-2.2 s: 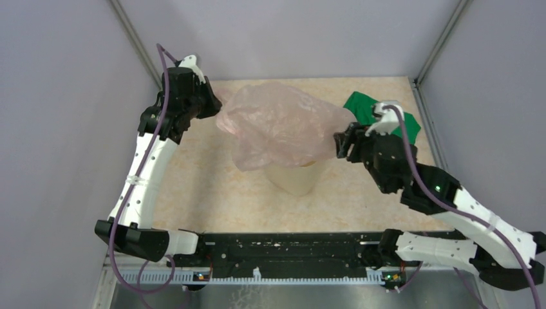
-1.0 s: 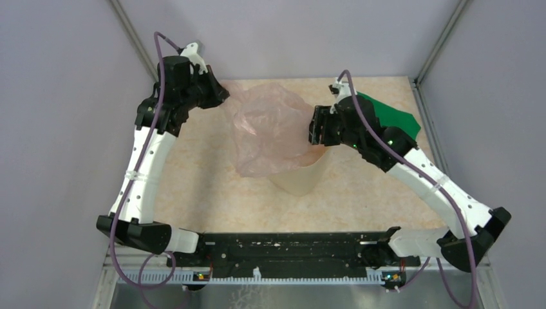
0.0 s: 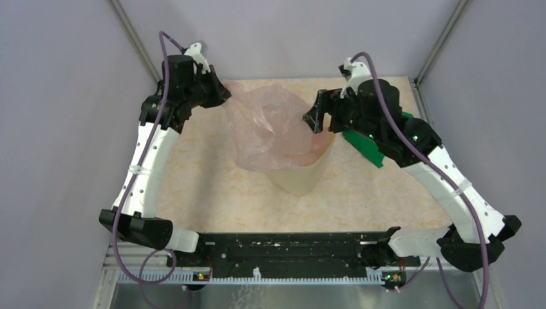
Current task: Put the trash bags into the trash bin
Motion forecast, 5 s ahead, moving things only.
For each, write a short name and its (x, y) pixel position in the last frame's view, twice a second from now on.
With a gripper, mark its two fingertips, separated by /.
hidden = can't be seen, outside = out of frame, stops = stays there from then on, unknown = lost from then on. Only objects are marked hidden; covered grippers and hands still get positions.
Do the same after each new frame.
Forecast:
translucent pink trash bag: (273, 128) (280, 123) (289, 122) (292, 121) (295, 122) (299, 124) stops
robot's left gripper: (229, 92)/(229, 92) (244, 97)/(244, 97) (255, 94)/(255, 94) (257, 91)/(257, 91) (266, 92)/(266, 92) (273, 107)/(273, 107) (280, 106)/(280, 106) (282, 97)/(282, 97) (275, 95)/(275, 95) (272, 101)/(272, 101) (272, 102)/(272, 102)
robot's right gripper: (304, 116)/(327, 111) (318, 125)/(330, 123) (331, 122)/(353, 119) (331, 140)/(351, 133) (326, 125)/(329, 124) (327, 125)/(345, 121) (326, 149)/(338, 142) (293, 153)/(305, 146) (310, 153)/(311, 152) (307, 148)/(327, 140) (307, 124)/(331, 126)

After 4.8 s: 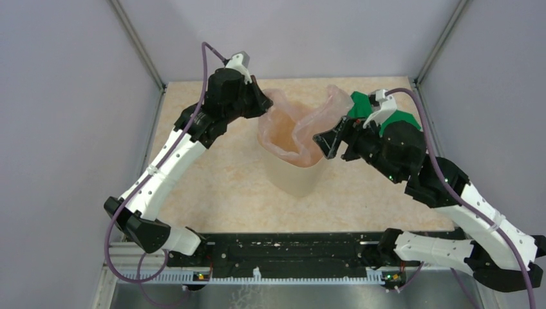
translucent pink trash bag: (300, 125) (299, 126) (299, 126) (300, 126) (299, 127) (297, 129) (297, 133) (299, 141) (300, 145) stops
robot's left gripper: (271, 102)/(271, 102) (272, 102)/(272, 102) (268, 107)/(268, 107) (257, 111)/(257, 111) (259, 114)/(259, 114) (260, 116)/(260, 116) (251, 117)/(251, 117) (238, 125)/(238, 125) (243, 132)/(243, 132) (249, 126)/(249, 126) (251, 125)/(251, 125)
robot's right gripper: (314, 135)/(336, 133) (311, 117)/(336, 122) (327, 116)/(329, 117) (330, 140)/(336, 141) (313, 122)/(334, 126) (309, 111)/(327, 116) (327, 130)/(327, 130) (335, 184)/(335, 184) (341, 189)/(341, 189) (343, 182)/(357, 183) (345, 152)/(371, 151)

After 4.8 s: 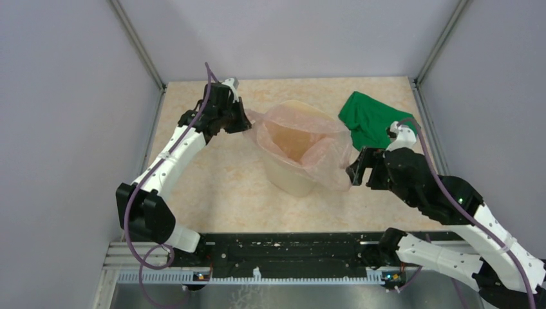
robot's left gripper: (250, 125)/(250, 125) (251, 125)/(251, 125) (252, 124)/(252, 124) (252, 124)/(252, 124) (253, 123)/(253, 123) (254, 122)/(254, 122) (256, 131)/(256, 131) (255, 142)/(255, 142) stops
robot's right gripper: (347, 168)/(370, 169) (318, 125)/(342, 116) (287, 133)/(302, 117) (296, 127)/(298, 125) (305, 97)/(305, 97) (306, 88)/(306, 88) (309, 93)/(309, 93) (308, 92)/(330, 88) (310, 109)/(331, 103) (313, 122)/(326, 117) (343, 120)/(344, 120)

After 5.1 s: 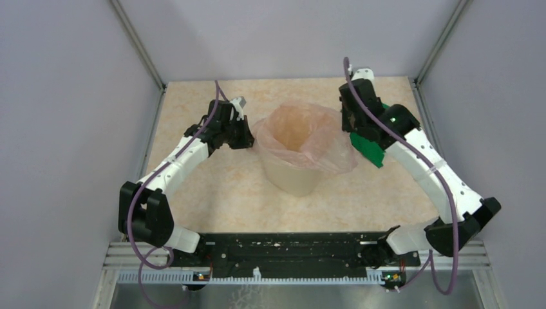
translucent pink trash bag: (304, 138) (302, 139) (302, 140) (304, 140) (302, 141) (300, 142) (299, 144) (296, 146) (294, 148) stops
robot's left gripper: (256, 143)/(256, 143) (257, 144)/(257, 144) (257, 145)/(257, 145) (257, 145)/(257, 145) (257, 146)/(257, 146) (254, 146)/(254, 146) (249, 150)/(249, 150) (245, 154)/(245, 154) (240, 157)/(240, 157) (234, 165)/(238, 163) (227, 157)/(234, 154)
robot's right gripper: (349, 119)/(349, 119) (348, 139)/(348, 139) (349, 139)/(363, 142) (354, 144)/(375, 149) (350, 172)/(350, 172) (346, 179)/(346, 179) (348, 180)/(348, 180) (350, 179)/(350, 179) (347, 177)/(347, 177) (342, 172)/(350, 175) (347, 155)/(358, 159)

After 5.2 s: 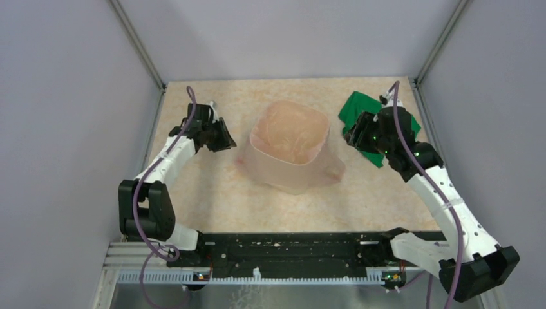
translucent pink trash bag: (291, 148) (296, 149) (301, 152) (304, 154) (304, 154) (304, 154) (303, 153) (304, 152) (305, 150) stops
beige trash bin: (290, 146) (294, 148) (301, 150) (305, 152) (305, 152) (305, 152) (304, 151) stops
robot's left gripper: (230, 146)/(236, 144) (259, 156)/(262, 155) (269, 169)/(273, 169) (261, 167)/(264, 166) stops
robot's right gripper: (345, 135)/(358, 139) (302, 118)/(316, 117) (294, 140)/(312, 136) (297, 157)/(318, 151) (296, 164)/(317, 158) (296, 165)/(318, 159) (296, 164)/(317, 157) (296, 163)/(317, 156) (298, 165)/(318, 158) (297, 170)/(317, 162) (295, 173)/(315, 165)

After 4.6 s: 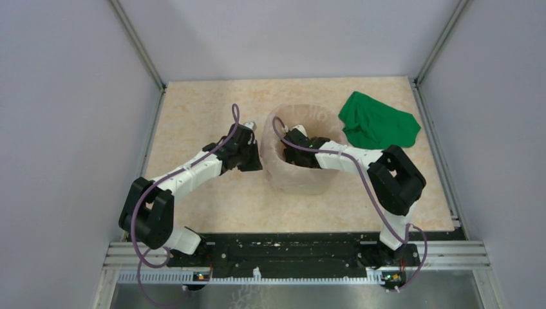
robot's left gripper: (259, 167)/(262, 167) (259, 167)/(261, 167) (267, 165)/(268, 165) (270, 174)/(272, 174) (271, 178)/(273, 178) stops
robot's right gripper: (296, 171)/(316, 163) (294, 174)/(314, 166) (294, 176)/(313, 168) (294, 176)/(314, 168) (295, 176)/(315, 169) (295, 174)/(315, 167) (297, 172)/(316, 166) (297, 166)/(316, 160) (295, 144)/(317, 139) (315, 119)/(344, 115) (327, 122)/(353, 121)

